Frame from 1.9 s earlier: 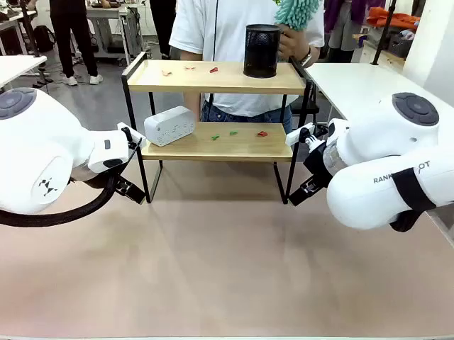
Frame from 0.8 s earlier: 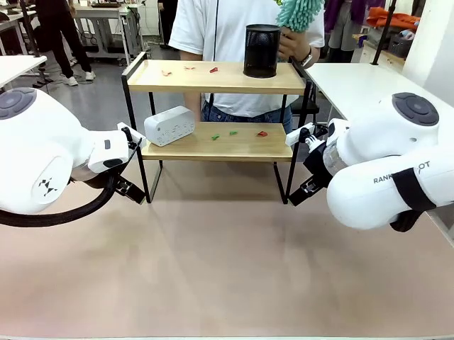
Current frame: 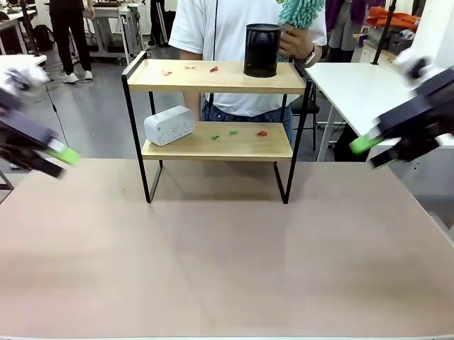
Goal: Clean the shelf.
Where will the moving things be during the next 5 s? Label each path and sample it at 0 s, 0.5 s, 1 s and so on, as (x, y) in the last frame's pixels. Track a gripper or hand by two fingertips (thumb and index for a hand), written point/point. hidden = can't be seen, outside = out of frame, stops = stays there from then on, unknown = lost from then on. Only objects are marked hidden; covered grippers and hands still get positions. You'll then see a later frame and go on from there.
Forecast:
turquoise microfiber duster: (302, 9) (305, 11) (317, 17) (332, 35) (339, 64) (346, 93) (347, 98) (345, 99) (343, 100) (342, 98) (341, 97)
human hand with wristwatch: (288, 23)/(282, 27) (290, 24)/(283, 28) (298, 30)/(290, 35) (308, 43)/(299, 51) (316, 61)/(304, 75) (323, 80)/(309, 99) (325, 84)/(310, 104) (324, 84)/(309, 105) (323, 85)/(309, 106) (322, 83)/(308, 104) (326, 80)/(305, 103)
robot's left gripper: (91, 177)/(78, 184) outside outside outside stops
robot's right gripper: (362, 172)/(343, 159) outside outside outside outside outside (387, 131)/(390, 94) (358, 124)/(359, 86) (360, 122)/(361, 83) (357, 118)/(357, 89) (353, 109)/(353, 101)

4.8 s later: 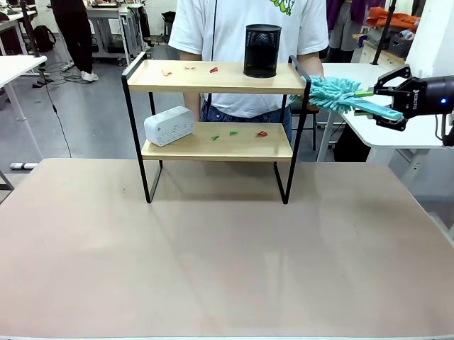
turquoise microfiber duster: (340, 96) (342, 98) (367, 85) (399, 69) (421, 96) (419, 131) (416, 141) (416, 140) (416, 140) (416, 133) (399, 63)
black mesh pen holder: (262, 51) (262, 51) (262, 51) (262, 51) (262, 51) (262, 51) (261, 51) (254, 27) (237, 3) (225, 5) (227, 3)
human hand with wristwatch: (321, 82)/(307, 103) (333, 77)/(302, 103) outside outside outside outside (282, 35)/(240, 46) (271, 17)/(244, 27) (248, 0)/(238, 8) (233, 0)/(222, 11) (236, 0)/(224, 7)
robot's right gripper: (354, 106)/(354, 103) (353, 108)/(353, 103) (356, 109)/(356, 104) (430, 85)/(431, 78) outside outside outside outside outside outside outside

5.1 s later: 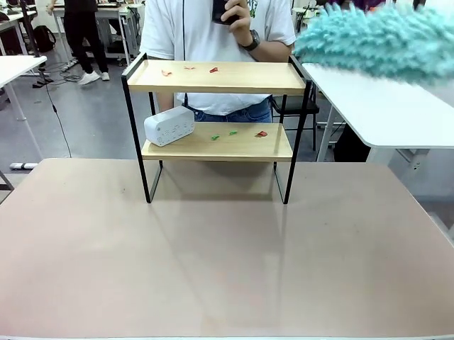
turquoise microfiber duster: (394, 46) (372, 38) (379, 34) (322, 43) (285, 54) (278, 62) (260, 63) (233, 64) (213, 68) (216, 73) (230, 68)
black mesh pen holder: (228, 2) (244, 1) (261, 0) (264, 0) (264, 0) (262, 0) stops
pink paper scrap: (166, 73) (166, 73) (166, 73) (166, 73) (166, 73) (166, 73) (166, 73) (166, 73) (157, 80) (168, 149) (186, 214)
pink paper scrap: (189, 68) (189, 68) (189, 68) (189, 68) (189, 68) (189, 68) (189, 68) (183, 68) (161, 75) (163, 146) (178, 211)
small red paper scrap: (214, 69) (214, 69) (214, 69) (214, 69) (214, 69) (214, 69) (213, 70) (194, 71) (170, 88) (178, 146) (194, 193)
human hand with wristwatch: (237, 0)/(226, 6) (252, 0)/(239, 8) (269, 0)/(256, 5) (272, 0)/(258, 3) (272, 0)/(258, 4) (271, 0)/(256, 7) (271, 0)/(256, 9) (269, 0)/(255, 10) (268, 0)/(254, 11) (269, 0)/(255, 8) (271, 0)/(259, 3)
robot's right gripper: outside (420, 68)/(419, 64) (428, 64)/(427, 59) (331, 70)/(328, 68) (304, 76)/(300, 75) (305, 83)/(301, 83) (285, 82)/(281, 82) (251, 85)/(247, 85) (245, 87)/(241, 87) (264, 88)/(262, 88) (297, 82)/(296, 80)

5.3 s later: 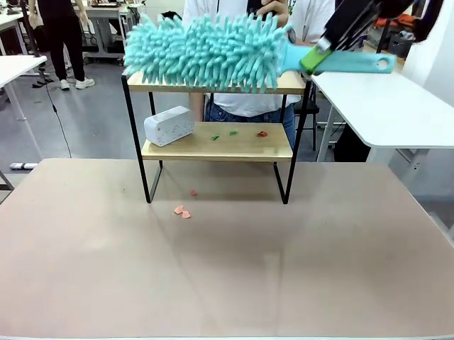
turquoise microfiber duster: (238, 56) (369, 23) (422, 87) (419, 133) (418, 139) (416, 145) (416, 147) (416, 147) (410, 143) (382, 182) (347, 152)
black mesh pen holder: (261, 2) (260, 13) (262, 33) (264, 48) stops
white power strip: (170, 126) (170, 126) (170, 126) (172, 122) (176, 116) (181, 110) (200, 66) (222, 12) (216, 17) (219, 13) (238, 8)
human hand with wristwatch: (272, 0)/(261, 2) (277, 0)/(263, 18) (286, 8)/(269, 38) (270, 32)/(257, 62) (234, 63)/(230, 82) (197, 94)/(203, 102) (209, 56)/(207, 62) (232, 0)/(219, 8) (226, 0)/(212, 13) (229, 0)/(215, 9) (248, 0)/(235, 2)
robot's right gripper: (304, 71)/(303, 68) outside outside outside outside outside outside outside outside outside (389, 182)/(388, 181)

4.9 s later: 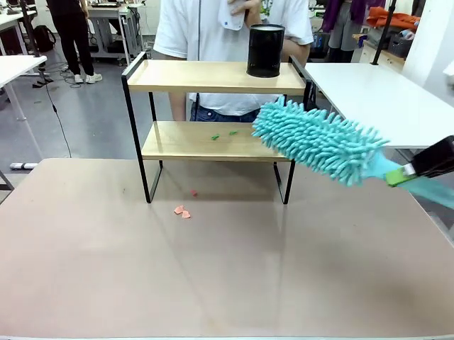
turquoise microfiber duster: (346, 152) (350, 154) (319, 161) (301, 148) (292, 138) (290, 138) (288, 139) (286, 141) (284, 140) (254, 144) (235, 182)
white power strip: (232, 8) (265, 6) (266, 4) (259, 3) (253, 3) (253, 3) (253, 3) (253, 4) (250, 4) stops
green paper scrap: (215, 137) (215, 137) (215, 137) (215, 137) (215, 137) (215, 137) (215, 137) (215, 137) (215, 137) (203, 140) (178, 193)
green paper scrap: (233, 132) (233, 132) (233, 132) (233, 132) (233, 132) (233, 132) (233, 132) (233, 132) (233, 132) (210, 138) hidden
red paper scrap: hidden hidden hidden hidden hidden hidden (262, 134) (257, 133) (253, 134) (218, 139) (202, 202)
human hand with wristwatch: (241, 0)/(228, 2) (277, 0)/(263, 1) (278, 0)/(266, 5) (271, 0)/(259, 5) (266, 0)/(253, 5) (266, 0)/(253, 6) (266, 0)/(253, 7) (265, 0)/(252, 9) (263, 0)/(250, 9) stops
robot's right gripper: (392, 181)/(390, 180) (396, 183)/(394, 182) (352, 188)/(349, 188) (335, 173)/(332, 173) (313, 167)/(309, 167) (307, 163)/(303, 163) (306, 168)/(302, 168) (305, 170)/(301, 170) (302, 166)/(298, 166) (276, 170)/(272, 170) (274, 191)/(272, 193)

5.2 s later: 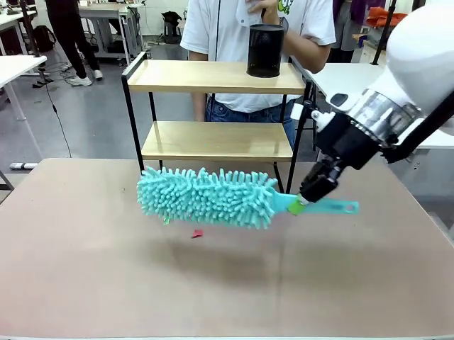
turquoise microfiber duster: (228, 200) (254, 202) (363, 144) (422, 125) (438, 119) (438, 117) (420, 129) (389, 147) (358, 166) (362, 211) (338, 220)
white power strip: (249, 5) (250, 6) (247, 20) (229, 80) (211, 117) (205, 123) stops
human hand with wristwatch: (262, 0)/(248, 11) (262, 0)/(249, 12) (252, 6)/(244, 21) (216, 72)/(223, 82) (186, 113)/(201, 122) (207, 85)/(218, 94) outside outside outside outside outside
robot's left gripper: outside outside outside outside outside outside outside outside outside/(29, 186) (22, 159)/(58, 205) (131, 182)/(139, 214)
robot's right gripper: (288, 209)/(288, 211) (314, 211)/(315, 212) (446, 186)/(451, 183) outside outside outside outside outside outside outside (434, 216)/(441, 213)

